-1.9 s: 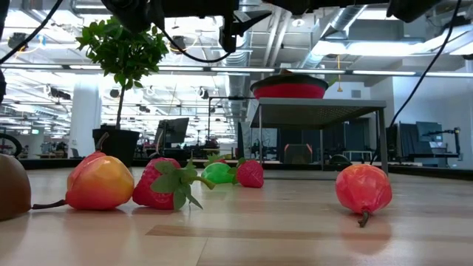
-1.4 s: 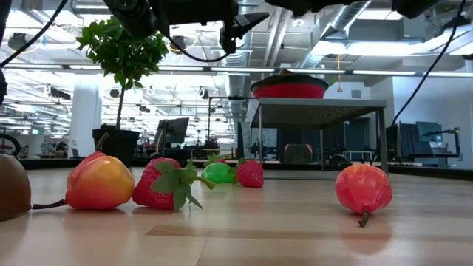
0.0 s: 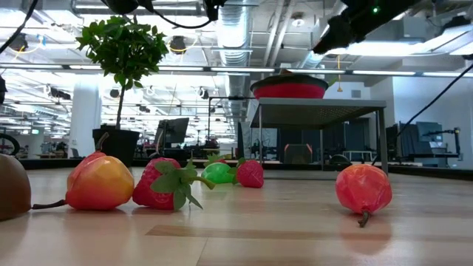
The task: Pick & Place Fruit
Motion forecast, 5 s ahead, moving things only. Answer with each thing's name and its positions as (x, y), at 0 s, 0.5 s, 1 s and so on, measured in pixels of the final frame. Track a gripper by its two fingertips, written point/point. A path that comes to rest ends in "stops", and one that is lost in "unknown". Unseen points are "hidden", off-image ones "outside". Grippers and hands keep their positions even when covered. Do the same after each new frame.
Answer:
robot's right gripper: (314, 50)/(317, 49) (304, 58)/(307, 58) (293, 73)/(297, 71) (298, 56)/(304, 55) (324, 22)/(325, 24) (350, 16)/(348, 18) outside outside outside outside outside

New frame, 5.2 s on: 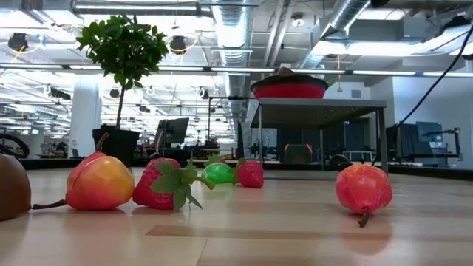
brown kiwi half: (3, 187) (3, 187) (3, 187) (3, 187) (3, 187) (3, 187) (3, 187) (3, 187) (3, 187) (7, 185) (35, 181)
robot's left gripper: outside outside outside outside outside outside (69, 91)/outside (39, 125)/outside (9, 207)/outside (37, 201)/outside (57, 203)/(11, 212)

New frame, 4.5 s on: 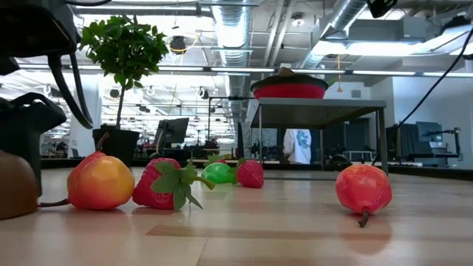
brown kiwi half: (7, 185) (35, 181) (40, 177) (42, 154) (74, 71) (167, 9) (208, 2) (226, 1) (235, 1) (235, 1) hidden
red-orange pear: (91, 175) (98, 175) stops
robot's left gripper: (37, 201)/outside (57, 203)/(11, 212) (62, 190)/(25, 192) (58, 186)/(19, 184) (104, 84)/(86, 46) (177, 25)/outside (215, 13)/outside (229, 8)/outside (240, 8)/outside (240, 7)/outside (241, 4)/outside
robot's right gripper: outside outside outside outside outside outside (310, 3)/(310, 3) outside outside outside outside

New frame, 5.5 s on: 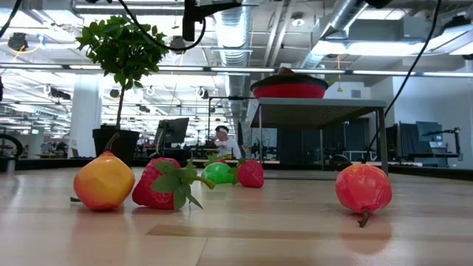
robot's left gripper: (241, 3)/outside (241, 3)/outside (241, 3)/outside outside outside outside outside outside outside outside outside
robot's right gripper: outside outside outside outside (249, 19)/(258, 16) (280, 57)/(287, 55) (290, 66)/(297, 64) (293, 51)/(300, 50) (312, 6)/(314, 14) outside outside

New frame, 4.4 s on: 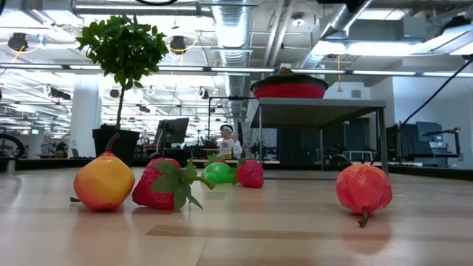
robot's left gripper: outside outside outside (148, 47)/(149, 27) outside outside (120, 39)/(120, 39) (83, 133)/(83, 132) (86, 131)/(86, 131) (101, 138)/(103, 127) (93, 148)/(108, 114)
robot's right gripper: outside/(318, 0) outside outside (318, 10)/(318, 10) (313, 24)/(313, 24) (315, 27)/(315, 27) (317, 30)/(317, 30) (316, 28)/(316, 28) (311, 36)/(311, 36) stops

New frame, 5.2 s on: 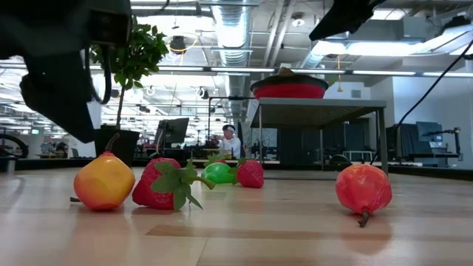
red-orange pear: (101, 175) (101, 175) (101, 175) (101, 175) (100, 175) (99, 175) (117, 138) (140, 91) (190, 12) hidden hidden
robot's left gripper: (93, 139)/(92, 101) (109, 127)/(70, 108) (123, 153)/(88, 142) (123, 175)/(88, 171) (126, 186)/(93, 187) (122, 185)/(100, 185) (120, 184)/(105, 184) (145, 129)/(135, 119) (199, 25)/(201, 5) outside outside
robot's right gripper: (311, 38)/(311, 38) (311, 38)/(311, 38) (311, 39)/(311, 39) (312, 39)/(312, 39) (312, 39)/(312, 39) (312, 39)/(312, 39) (312, 39)/(312, 39) (312, 39)/(312, 39) (311, 38)/(311, 38) (297, 10)/(297, 10) outside

